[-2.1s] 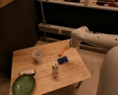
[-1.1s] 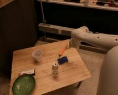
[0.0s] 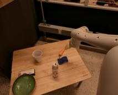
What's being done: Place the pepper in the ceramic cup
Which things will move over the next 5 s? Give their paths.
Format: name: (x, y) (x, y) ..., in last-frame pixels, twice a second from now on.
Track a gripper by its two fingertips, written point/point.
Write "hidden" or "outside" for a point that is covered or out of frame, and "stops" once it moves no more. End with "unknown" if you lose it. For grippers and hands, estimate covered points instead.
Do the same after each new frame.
robot's right gripper: (65, 48)/(76, 48) (66, 47)/(76, 47) (62, 44)/(73, 45) (59, 49)/(69, 51) (56, 48)/(66, 50) (56, 49)/(65, 50) (56, 49)/(65, 50) (57, 49)/(65, 50) (57, 48)/(66, 50) (57, 48)/(66, 50) (56, 49)/(65, 50)

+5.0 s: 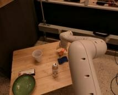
orange pepper: (62, 52) (62, 52) (62, 52) (61, 52) (61, 52) (60, 50) (58, 48) (53, 44) (45, 43) (39, 43) (37, 44)
robot's right gripper: (56, 49)/(65, 50) (58, 50)/(64, 51) (59, 50)/(63, 51) (59, 50)/(63, 50) (59, 49)/(62, 50) (58, 49)/(62, 49) (56, 44)/(60, 45) (51, 40)/(55, 41) (44, 41)/(45, 41) (38, 41)/(40, 41) (37, 42)/(38, 42)

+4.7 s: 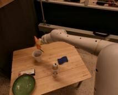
orange pepper: (38, 43) (37, 44) (36, 45) (35, 45) (34, 46) (34, 47) (34, 47) (33, 46) (33, 46) (34, 47) (36, 49)
robot's right gripper: (37, 42)/(39, 42) (36, 43)/(38, 42) (35, 44)/(37, 43) (35, 44)/(36, 44) (34, 45)/(35, 44) (34, 46)/(35, 45) (33, 46)/(35, 45) (32, 45)/(34, 44) (33, 44)/(34, 44) (34, 45)/(35, 45) (35, 47)/(37, 47)

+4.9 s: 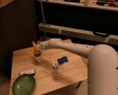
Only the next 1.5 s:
orange pepper: (35, 48) (37, 51) (38, 53) (39, 55)
robot's right gripper: (35, 47)/(36, 46) (34, 48)/(40, 47) (34, 49)/(43, 46) (34, 49)/(43, 45)

